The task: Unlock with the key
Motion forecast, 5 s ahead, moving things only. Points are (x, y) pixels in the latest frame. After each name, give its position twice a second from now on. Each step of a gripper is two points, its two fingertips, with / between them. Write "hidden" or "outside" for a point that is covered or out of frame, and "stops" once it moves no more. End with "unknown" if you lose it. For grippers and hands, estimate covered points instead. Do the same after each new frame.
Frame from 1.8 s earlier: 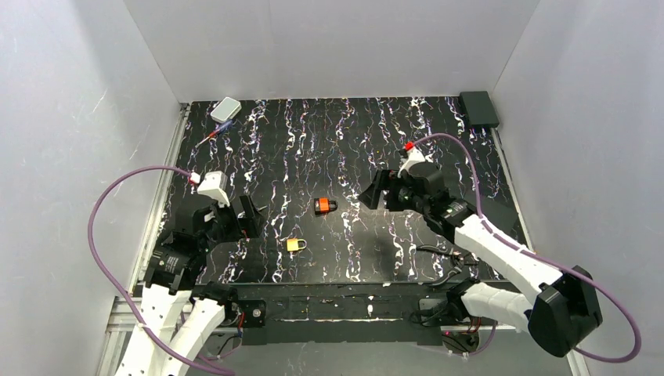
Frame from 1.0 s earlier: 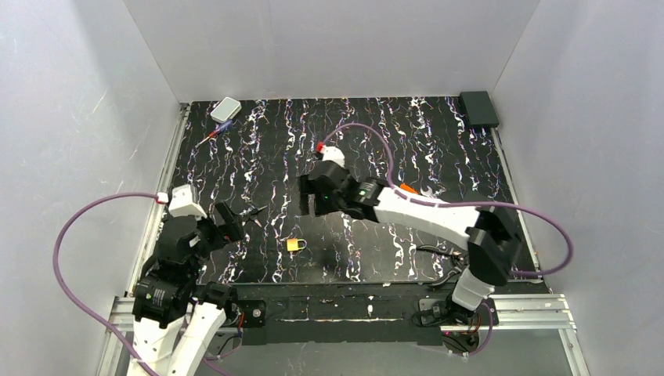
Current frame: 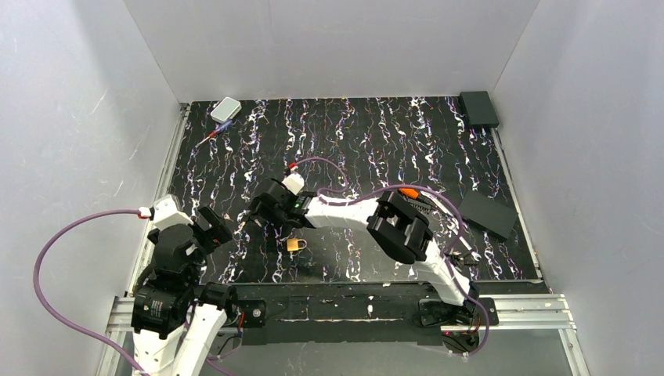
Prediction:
black-headed keys on a ring: (253, 215) (253, 215) (254, 216) (256, 218) (268, 215) (276, 212) (276, 217) (273, 224) (265, 225) (253, 223) (252, 224)
left gripper: (221, 243)/(232, 231) (221, 244)/(232, 231) (223, 244)/(234, 231) (228, 242)/(238, 229) (243, 238)/(255, 219) (258, 226)/(274, 207) (262, 215)/(278, 199) (259, 211)/(270, 200) (256, 209)/(260, 204) (248, 211)/(252, 207) (248, 211)/(251, 207)
right gripper: (254, 220)/(248, 211) (254, 220)/(248, 212) (257, 220)/(252, 212) (263, 218)/(260, 214) (272, 210)/(269, 207) (276, 207)/(274, 204) (275, 213)/(273, 209) (278, 221)/(268, 214) (300, 224)/(282, 212) (330, 225)/(324, 213) (334, 226)/(330, 215)

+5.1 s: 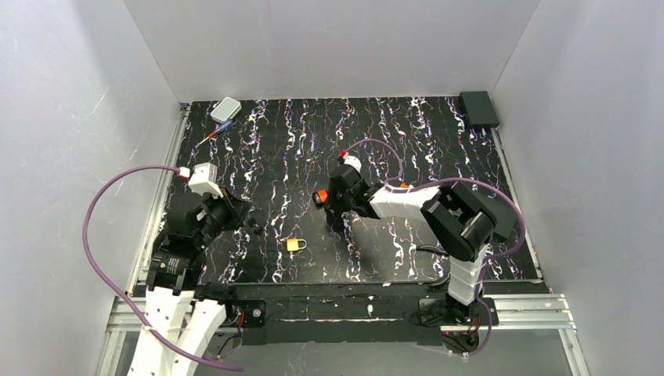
black-headed keys on a ring: (252, 224) (252, 224) (259, 222) (276, 225) (291, 229) (297, 230) (299, 232) (297, 232) (309, 220) (311, 210) (308, 207)
left gripper: (248, 211)/(251, 207) (248, 211)/(251, 207) (255, 211)/(258, 207) (274, 213)/(277, 209) (288, 213)/(291, 209) (295, 211)/(298, 207) (296, 211)/(300, 207) (293, 219)/(304, 208) (276, 235)/(296, 211) (289, 218)/(294, 202) (299, 207)/(302, 198)
right gripper: (334, 225)/(330, 215) (335, 215)/(331, 203) (334, 202)/(328, 191) (329, 218)/(311, 206) (326, 233)/(301, 222) (319, 237)/(296, 227) (301, 233)/(291, 226) (294, 228)/(290, 225) (308, 215)/(305, 212) (310, 202)/(307, 199) (309, 198)/(306, 195)

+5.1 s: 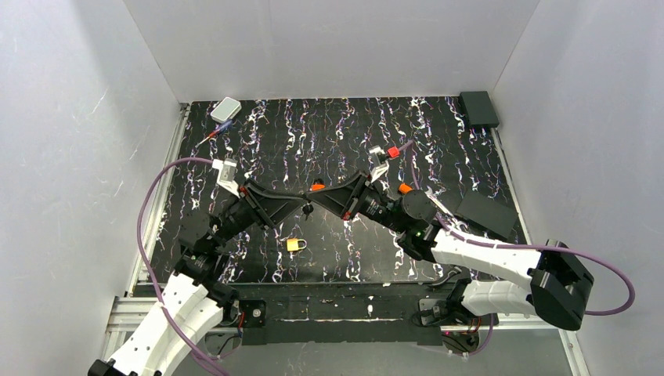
black-headed keys on a ring: (307, 207) (308, 206) (308, 206) (303, 213) (282, 224) (264, 232) stops
left gripper: (301, 205)/(305, 197) (302, 202)/(305, 197) (302, 200)/(305, 197) (298, 207)/(302, 204) (278, 220)/(281, 216) (260, 229)/(263, 225) stops
right gripper: (309, 197)/(306, 194) (308, 197)/(305, 193) (313, 202)/(302, 192) (333, 202)/(314, 179) (332, 191)/(312, 181) (326, 186)/(302, 185) (333, 190)/(301, 189) (334, 191)/(302, 190) (329, 190)/(306, 189) (324, 188)/(309, 188) (324, 187)/(311, 187)

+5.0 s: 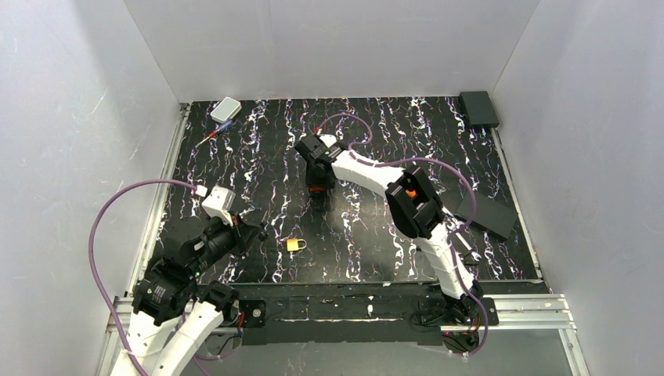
orange and black padlock: (317, 187) (334, 199) (342, 201) (358, 203) (369, 202) (365, 204) (361, 205) (361, 206) (358, 211) stops
black-headed keys on a ring: (261, 233) (263, 232) (257, 234) (240, 233) (250, 221) (284, 232) (303, 233) (324, 233) (335, 234) (339, 233) (341, 233)
left gripper: (257, 231)/(260, 226) (259, 230)/(262, 225) (251, 233)/(256, 229) (238, 233)/(242, 229) (243, 221)/(248, 217) (279, 230)/(282, 226) (303, 230)/(306, 226) (323, 229)/(326, 226) (334, 229)/(337, 226) stops
right gripper: (324, 187)/(311, 187) (341, 199)/(329, 195) (348, 202)/(338, 194) (364, 205)/(354, 196) (375, 204)/(365, 194) (372, 208)/(362, 196) (368, 209)/(358, 197) (367, 210)/(358, 198) (365, 215)/(355, 204) stops

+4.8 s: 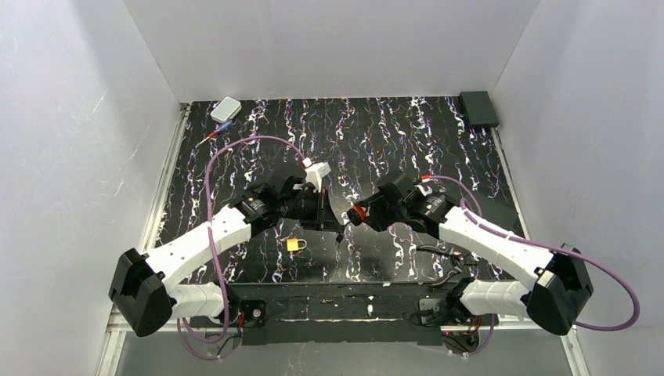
black-headed keys on a ring: (340, 233) (342, 234) (342, 233) (343, 232) (344, 231) (345, 230) (346, 230) (348, 229) (351, 228) stops

